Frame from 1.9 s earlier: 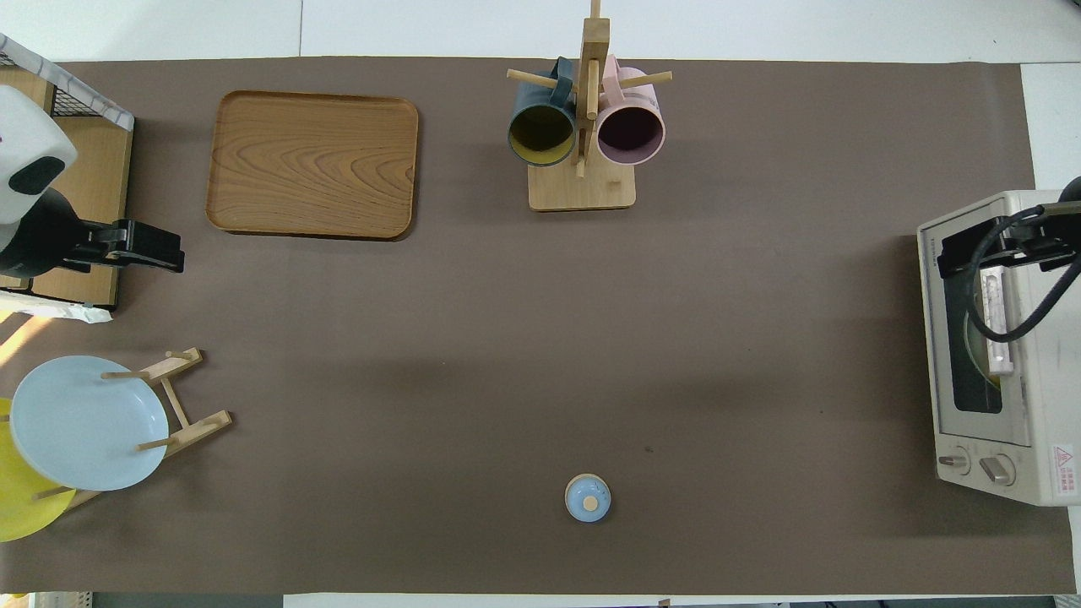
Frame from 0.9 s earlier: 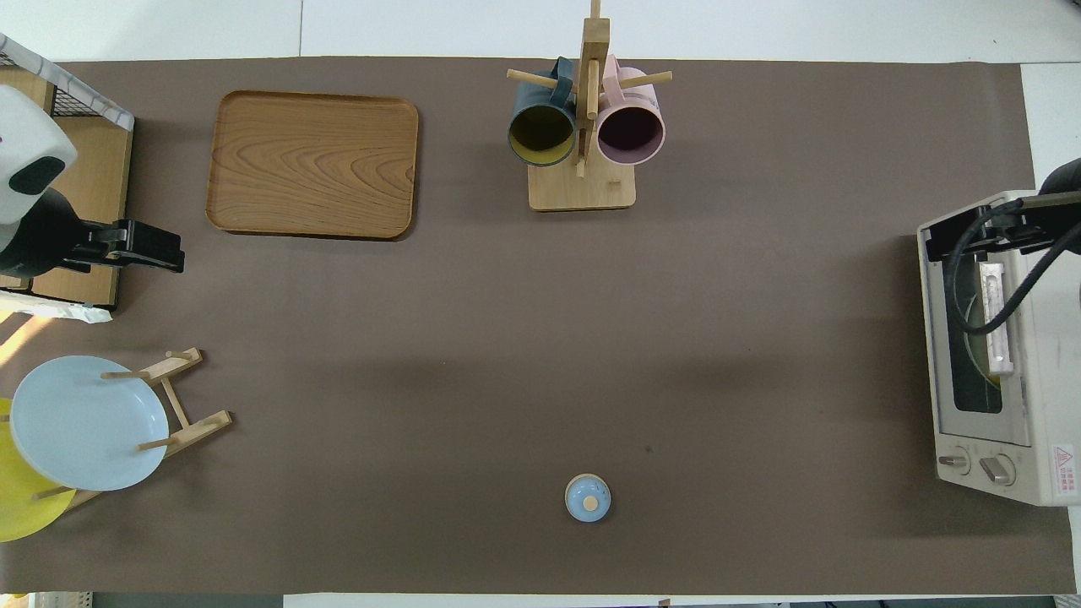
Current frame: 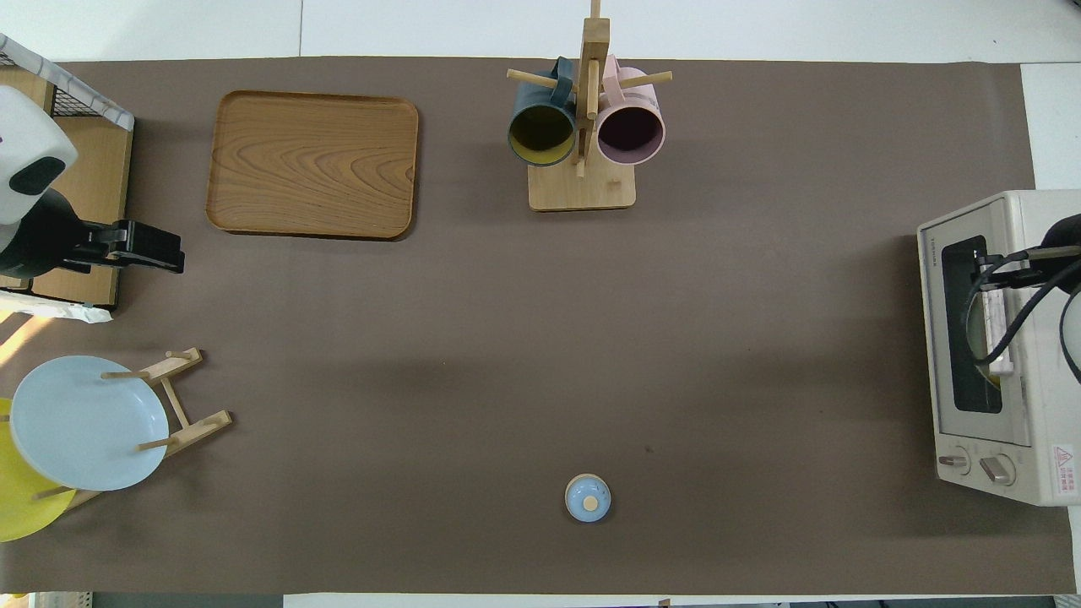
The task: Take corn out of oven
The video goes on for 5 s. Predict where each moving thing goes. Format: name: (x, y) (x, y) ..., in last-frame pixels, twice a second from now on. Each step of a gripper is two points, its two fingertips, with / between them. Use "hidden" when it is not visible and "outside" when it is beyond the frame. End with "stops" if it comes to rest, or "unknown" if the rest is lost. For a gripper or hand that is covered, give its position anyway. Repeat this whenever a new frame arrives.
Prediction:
toaster oven door: (975, 321) (975, 321) (975, 321) (975, 321) (964, 322) (933, 325) (903, 328) (884, 330) stops
robot's right gripper: (988, 287)/(987, 287) (991, 293)/(991, 293) (992, 302)/(992, 302) (992, 302)/(991, 302) (954, 303)/(954, 303) (898, 306)/(897, 306) (850, 306)/(849, 306) (821, 309)/(820, 309) (810, 311)/(810, 311) (797, 311)/(797, 312) (839, 300)/(834, 300)

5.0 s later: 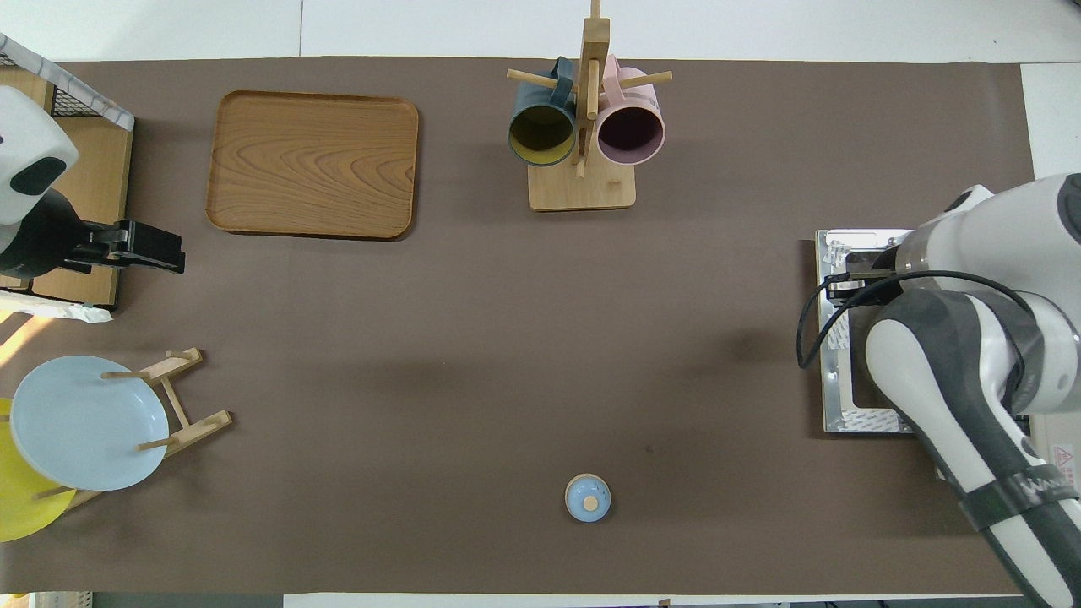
robot's right gripper: (842, 300)/(836, 300) (908, 310)/(883, 308) (913, 319)/(888, 317) (925, 326)/(901, 324) (921, 328)/(898, 326) (933, 318)/(907, 316) (914, 309)/(893, 308) (908, 319)/(888, 317) (898, 324)/(894, 324) (791, 317)/(789, 317) (622, 318)/(621, 318)

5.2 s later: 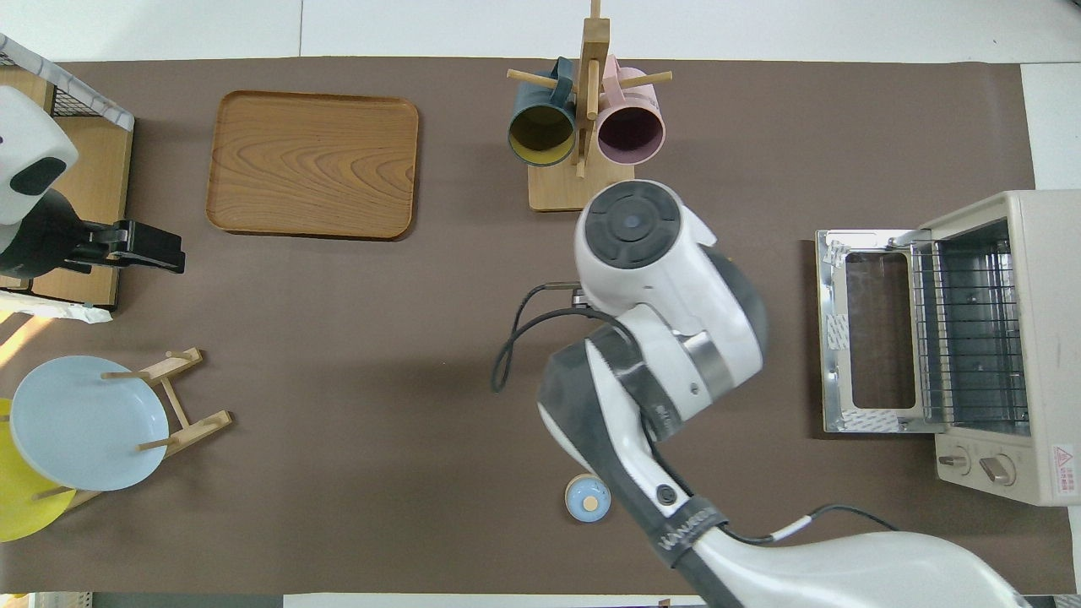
toaster oven door: (877, 331) (877, 331) (877, 331) (877, 331) (877, 331) (877, 331) (882, 331) (918, 327) (968, 321) stops
yellow corn cob: hidden hidden hidden (577, 339) (583, 339) (583, 339) (583, 339) (583, 339) (583, 339) (582, 334) (516, 281)
robot's left gripper: (173, 259)/(84, 260) (173, 257)/(84, 259) (182, 252)/(94, 252) (311, 269)/(232, 257) (472, 300)/(404, 284) (571, 329)/(510, 312) (605, 348)/(547, 330) (610, 354)/(553, 335) (606, 359)/(552, 341) (593, 349)/(561, 340) (520, 276)/(484, 273)
robot's right gripper: (580, 324)/(579, 324) (532, 327)/(524, 326) (562, 306)/(548, 304) (684, 299)/(683, 299) (775, 318)/(775, 318) (806, 325)/(806, 324) (823, 321)/(823, 321) (919, 307)/(919, 307) (986, 314)/(985, 314) (1011, 325)/(1010, 325) (972, 309)/(954, 310)

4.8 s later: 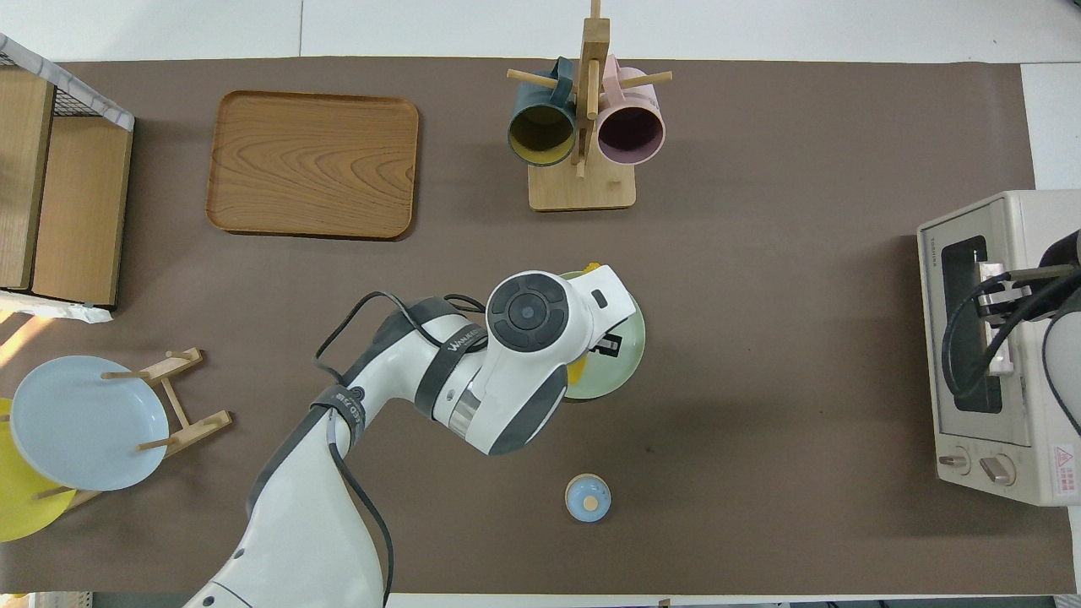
yellow corn cob: (579, 324) (407, 207) (315, 152) stops
robot's left gripper: (567, 312)/(533, 306) (423, 217)/(387, 220) (331, 162)/(296, 165) (332, 153)/(300, 156) (340, 160)/(309, 162) (343, 158)/(286, 163) (264, 156)/(193, 163) (167, 214)/(80, 225) (157, 283)/(67, 293) (161, 282)/(71, 290) (165, 283)/(75, 287)
robot's right gripper: (983, 311)/(980, 311) (975, 293)/(911, 299) (995, 275)/(903, 284) (993, 274)/(901, 283) (992, 274)/(900, 284) stops

